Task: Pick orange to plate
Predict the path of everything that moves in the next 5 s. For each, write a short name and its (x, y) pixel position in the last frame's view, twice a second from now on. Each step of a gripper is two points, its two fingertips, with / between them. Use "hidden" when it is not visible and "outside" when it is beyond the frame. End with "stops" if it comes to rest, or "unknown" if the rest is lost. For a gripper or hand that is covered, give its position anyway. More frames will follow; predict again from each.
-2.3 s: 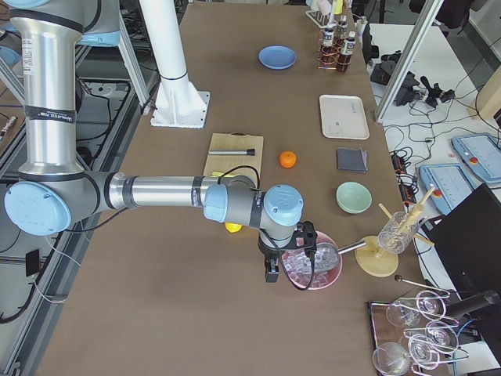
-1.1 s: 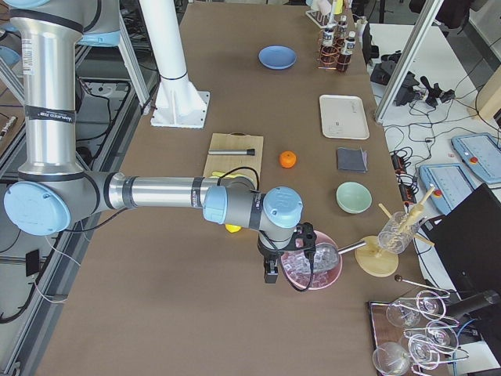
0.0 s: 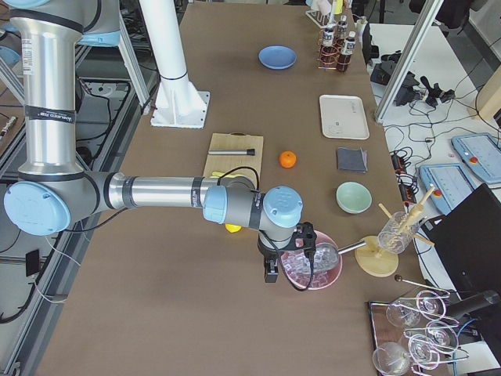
robot's left gripper: outside outside outside/(285, 0) outside/(285, 0) outside/(285, 0) outside/(286, 1) outside/(287, 1) outside/(287, 1) outside/(287, 1) outside/(288, 5) (287, 19)/(286, 24)
robot's right gripper: (267, 247)/(268, 276) (267, 246)/(269, 275) (268, 246)/(269, 275) (268, 245)/(270, 274) (269, 245)/(271, 274) (271, 243)/(272, 273) (271, 243)/(274, 272) (272, 242)/(274, 271) (272, 242)/(274, 271) (279, 236)/(281, 264) (291, 215)/(291, 241)

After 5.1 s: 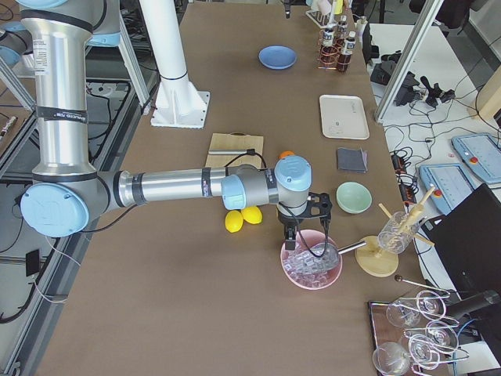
blue plate: (277, 57) (277, 57) (277, 58) (277, 58) (278, 58) (279, 63) (282, 73) (285, 82) (279, 94) (272, 105) (268, 112)
robot's left gripper: (287, 22)/(286, 27) (281, 41)/(280, 45) (279, 47)/(277, 51) (280, 51)/(279, 53) (279, 52)/(279, 53) (282, 46)/(282, 46) (284, 57)/(285, 57) (279, 79)/(280, 79) (268, 94)/(268, 95) (265, 102)/(265, 102) (270, 96)/(272, 99)
robot's right gripper: (292, 212)/(292, 238) (296, 197)/(294, 221) (297, 188)/(295, 212) (299, 186)/(297, 209) (298, 186)/(296, 209) (301, 179)/(300, 202) (304, 160)/(301, 180) (300, 145)/(297, 162) (300, 140)/(297, 156) (296, 140)/(294, 156) (294, 141)/(292, 157)

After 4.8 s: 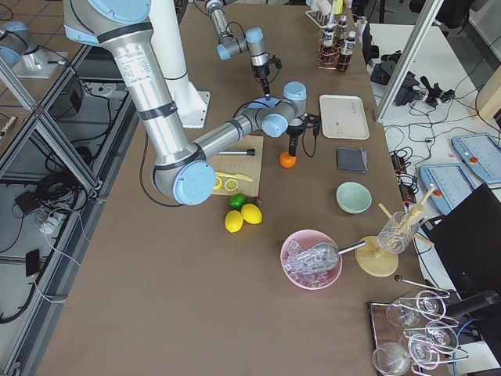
orange: (287, 159) (287, 159) (287, 159) (288, 158) (289, 151) (283, 139) (275, 126) (267, 113) stops
robot's left gripper: (268, 100)/(268, 101) (272, 92)/(274, 97) (272, 91)/(275, 96) (272, 91)/(275, 96) (277, 83)/(280, 87) (288, 64)/(287, 69) (299, 43)/(295, 50) (300, 37)/(297, 45) stops
robot's right gripper: (295, 140)/(293, 156) (293, 144)/(290, 159) (291, 148)/(288, 163) (291, 152)/(288, 166) (291, 148)/(289, 159) (290, 127)/(288, 138) (279, 113)/(276, 123) (270, 109)/(268, 119) (269, 109)/(267, 119) (270, 108)/(268, 118) (273, 104)/(269, 116)

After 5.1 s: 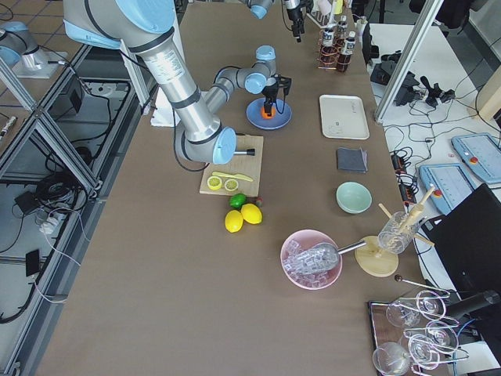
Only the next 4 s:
robot's left gripper: (302, 35)/(298, 43) (297, 25)/(293, 32) outside/(295, 8) outside outside stops
robot's right gripper: (274, 103)/(270, 116) (283, 108)/(279, 120) (288, 141)/(288, 157) (289, 198)/(293, 221) (273, 234)/(273, 261) stops

